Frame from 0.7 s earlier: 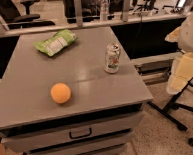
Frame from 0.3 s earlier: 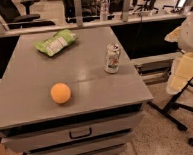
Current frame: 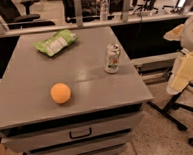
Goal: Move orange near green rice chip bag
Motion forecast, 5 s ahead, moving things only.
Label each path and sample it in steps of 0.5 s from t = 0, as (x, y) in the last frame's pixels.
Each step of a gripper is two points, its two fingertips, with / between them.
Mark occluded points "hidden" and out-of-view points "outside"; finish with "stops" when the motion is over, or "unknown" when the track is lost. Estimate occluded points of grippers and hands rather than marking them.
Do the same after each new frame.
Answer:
white robot gripper with yellow fingers: (170, 92)/(164, 37) (148, 99)/(150, 44) (131, 101)/(139, 47) (116, 100)/(130, 46) (98, 105)/(118, 52) (80, 120)/(98, 71) (73, 116)/(91, 72) (69, 97)/(91, 55) (67, 88)/(91, 45) (65, 94)/(88, 50) (61, 110)/(81, 63)

